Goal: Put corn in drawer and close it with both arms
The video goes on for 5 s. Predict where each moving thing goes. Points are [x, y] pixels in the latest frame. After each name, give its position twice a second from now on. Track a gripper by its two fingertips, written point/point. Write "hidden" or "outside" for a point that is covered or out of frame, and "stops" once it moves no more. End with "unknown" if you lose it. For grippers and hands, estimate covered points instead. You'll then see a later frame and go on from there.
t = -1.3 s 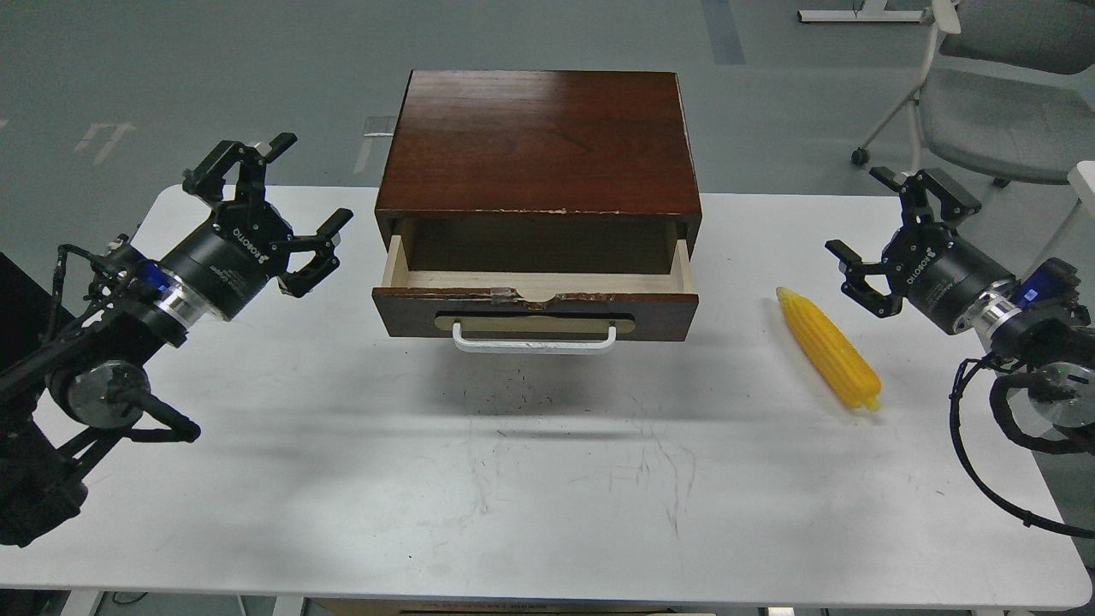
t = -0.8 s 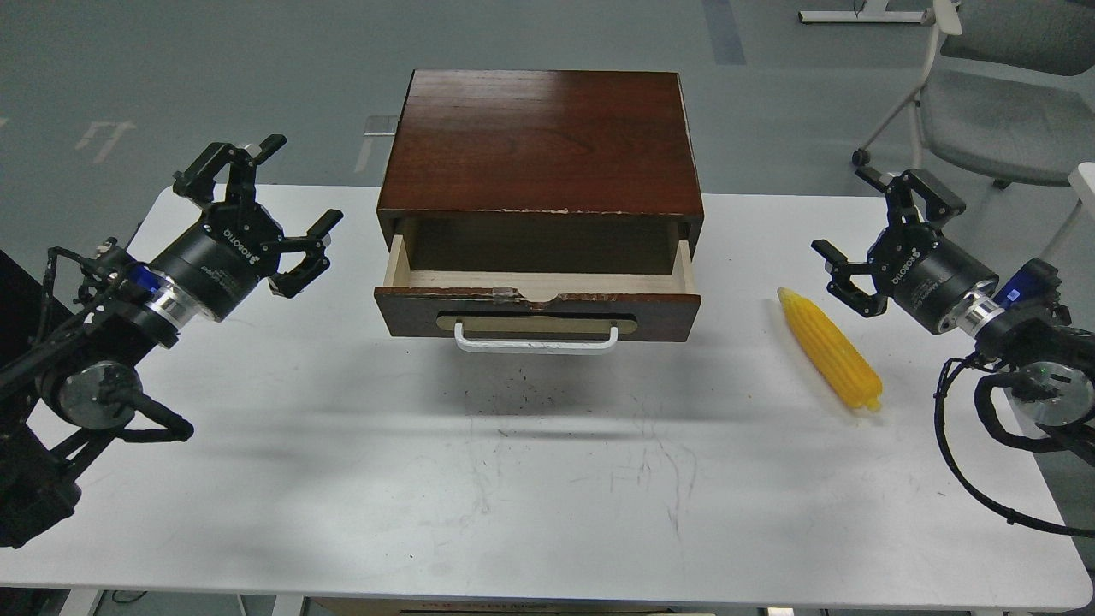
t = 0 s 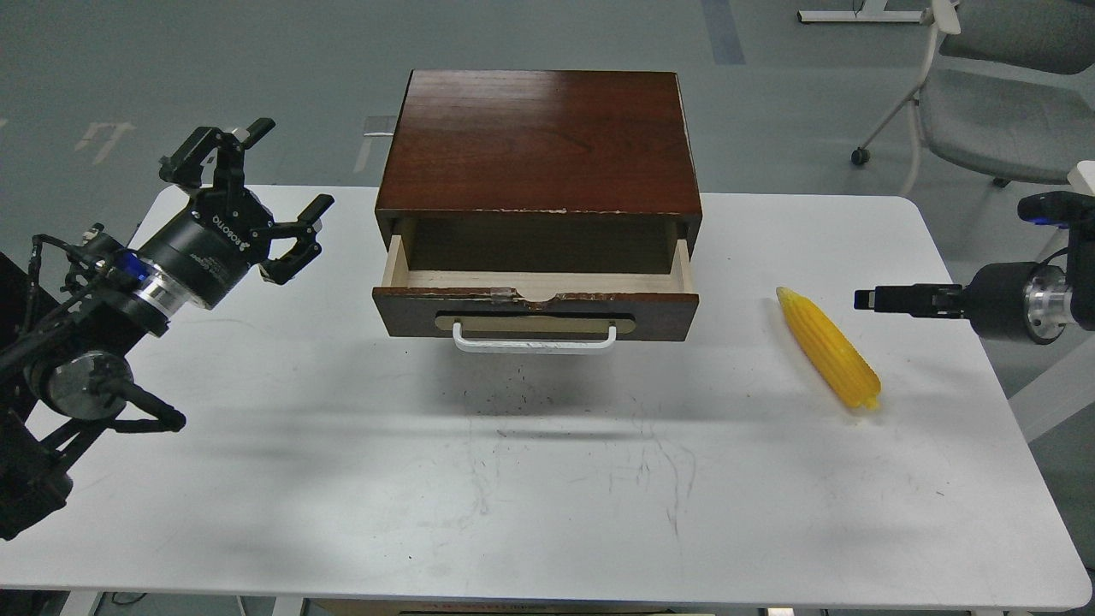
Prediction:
yellow corn cob: [830, 349] [827, 349] [823, 342] [730, 295] [631, 249] [553, 222] [558, 235] [565, 239] [559, 247] [542, 269] [534, 282]
robot's left gripper: [259, 115]/[320, 184] [258, 115]/[319, 183] [259, 115]/[320, 183] [261, 116]/[322, 184] [254, 114]/[315, 183] [248, 111]/[309, 181] [247, 111]/[308, 181] [248, 112]/[309, 182] [259, 117]/[319, 186] [254, 107]/[310, 178] [503, 180]/[489, 193]
robot's right gripper: [860, 297]/[912, 303] [812, 351]/[861, 341] [824, 354]/[826, 354] [769, 114]/[772, 113] [577, 181]/[580, 176] [581, 240]/[585, 227] [569, 280]/[586, 209] [528, 125]/[581, 87] outside/[746, 65] [845, 128]/[812, 194] [841, 169]/[809, 232]

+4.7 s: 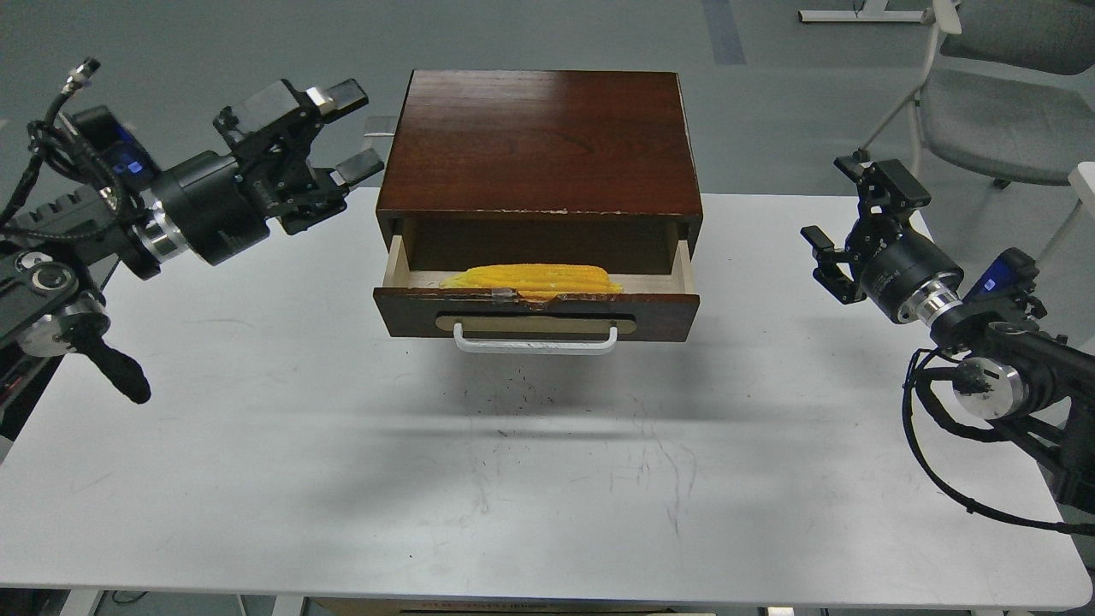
yellow corn cob: [534, 282] [534, 282] [534, 282] [534, 282] [534, 277] [536, 265] [537, 252] hidden hidden hidden hidden
wooden drawer with white handle: [537, 286] [537, 286] [537, 286] [537, 286] [537, 281] [538, 269] [539, 257] [539, 246] [539, 236] stops
robot's left gripper: [346, 80]/[371, 147] [603, 313]/[576, 276] [596, 420]/[596, 420] [538, 368]/[538, 368] [532, 358]/[532, 358] [514, 338]/[514, 338] [509, 313]/[509, 313] [507, 297]/[507, 297] [496, 275]/[496, 275] [502, 270]/[502, 270] [446, 185]/[445, 234]
robot's right gripper: [844, 160]/[811, 224] [839, 177]/[808, 239] [840, 186]/[809, 248] [841, 191]/[810, 253] [839, 198]/[809, 260] [838, 202]/[809, 263] [837, 210]/[808, 271] [841, 215]/[812, 275] stops

